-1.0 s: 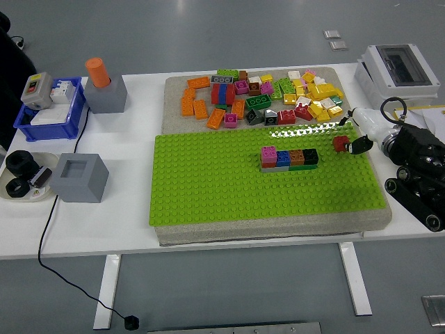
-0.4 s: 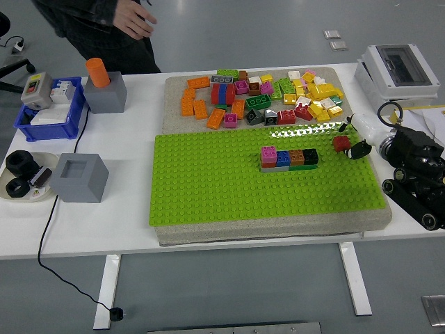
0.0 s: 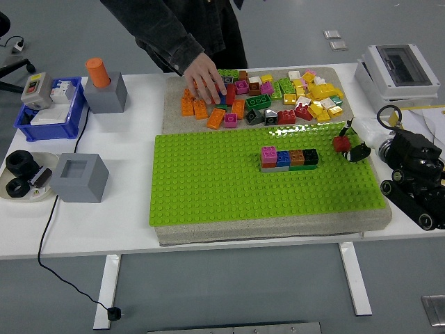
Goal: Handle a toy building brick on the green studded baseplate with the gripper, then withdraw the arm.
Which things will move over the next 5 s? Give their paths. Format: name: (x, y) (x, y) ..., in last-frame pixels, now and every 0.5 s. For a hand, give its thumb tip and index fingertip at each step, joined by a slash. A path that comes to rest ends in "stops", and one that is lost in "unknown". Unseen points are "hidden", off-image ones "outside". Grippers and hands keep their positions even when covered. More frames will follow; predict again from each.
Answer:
red toy brick: (341, 144) (341, 143) (338, 143) (336, 136) (320, 132) (296, 141) (288, 150) (284, 150) stops
brown toy brick: (243, 77) (243, 77) (245, 77) (310, 52) (355, 52) hidden hidden hidden hidden hidden hidden
white and black robot hand: (343, 154)/(339, 137) (343, 152)/(342, 136) (341, 154)/(339, 137) (338, 146)/(336, 129) (323, 141)/(321, 124) (300, 151)/(297, 132) (292, 161)/(288, 141) (289, 161)/(284, 141) (289, 164)/(284, 143) stops
human hand on the left: (221, 81)/(225, 94) (212, 63)/(207, 71) (202, 38)/(192, 46) (199, 41)/(190, 50) (192, 35)/(185, 43) (193, 16)/(186, 21) (164, 17)/(159, 22) (70, 17)/(68, 24) outside outside outside
human hand on the right: outside (243, 67)/(252, 69) (241, 74)/(246, 77) (303, 50)/(312, 51) (347, 78)/(357, 80) (346, 126)/(354, 132) (321, 78)/(327, 83) (208, 23)/(215, 27) outside outside outside

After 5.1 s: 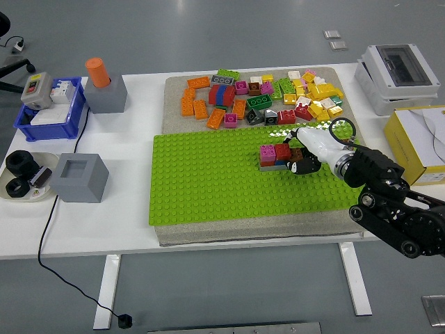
white and black robot hand: (287, 164)/(284, 143) (287, 165)/(283, 143) (282, 168)/(281, 140) (275, 166)/(281, 134) (270, 175)/(278, 148) (273, 172)/(281, 147) (274, 170)/(282, 148) (274, 170)/(282, 148) (273, 170)/(282, 149) (275, 170)/(282, 149) (277, 144)/(287, 125)

